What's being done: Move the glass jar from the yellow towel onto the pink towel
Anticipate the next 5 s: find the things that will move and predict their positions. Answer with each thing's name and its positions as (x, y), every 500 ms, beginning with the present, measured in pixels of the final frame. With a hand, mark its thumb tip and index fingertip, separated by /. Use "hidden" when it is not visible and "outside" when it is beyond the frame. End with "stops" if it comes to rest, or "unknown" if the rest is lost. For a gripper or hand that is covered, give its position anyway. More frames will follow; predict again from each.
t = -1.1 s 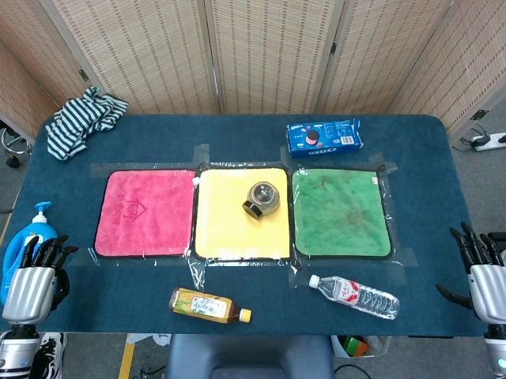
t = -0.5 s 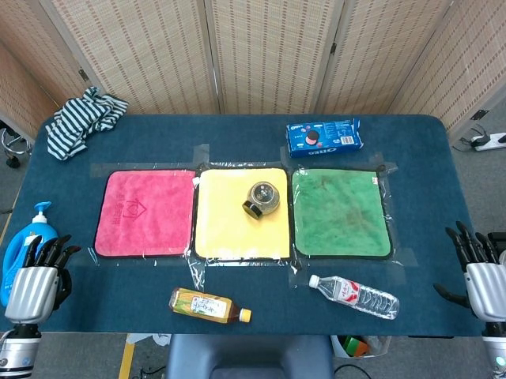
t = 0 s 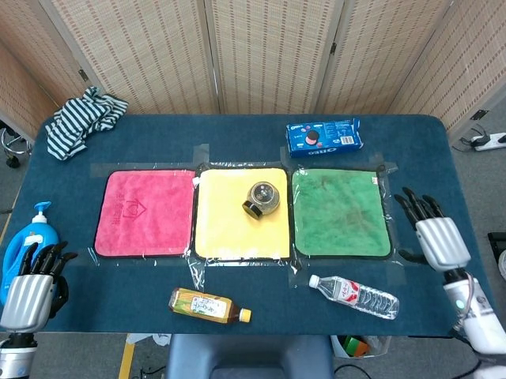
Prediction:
glass jar with black lid: (262, 200) (262, 200) (262, 200) (259, 201) (255, 202) (232, 211) (216, 216) (210, 218) stops
left robot hand: (61, 277)/(77, 254) (51, 281)/(67, 258) (42, 283)/(58, 259) (35, 286)/(51, 261) (29, 288)/(45, 263) (26, 290)/(43, 265) (29, 287)/(46, 262) (41, 275)/(59, 252) (84, 249)/(105, 225) (146, 234)/(173, 213) (205, 233)/(231, 215)
right robot hand: (399, 252)/(395, 196) (353, 212)/(342, 168) (312, 184)/(302, 156) (284, 176)/(273, 155) (263, 183)/(252, 160) (241, 198)/(226, 175) (230, 205)/(213, 182) (238, 205)/(217, 180) (291, 211)/(264, 173) (364, 228)/(347, 182) (383, 246)/(369, 198)

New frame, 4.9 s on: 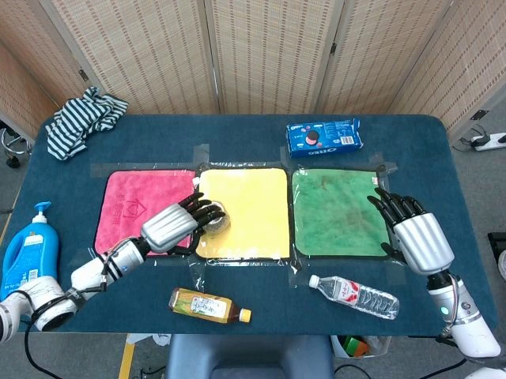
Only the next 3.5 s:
glass jar with black lid: (210, 218) hidden hidden (205, 217) (184, 214) (159, 211) stops
left robot hand: (198, 234)/(225, 214) (233, 231)/(254, 220) (235, 226)/(247, 217) (221, 226)/(228, 219) (200, 223)/(206, 216) (175, 219)/(180, 212) (176, 209)/(187, 204) (113, 192)/(129, 177)
right robot hand: (382, 245)/(368, 197) (386, 251)/(373, 203) (388, 252)/(376, 205) (389, 253)/(377, 205) (389, 253)/(378, 205) (390, 253)/(379, 205) (398, 252)/(389, 203) (417, 255)/(410, 203)

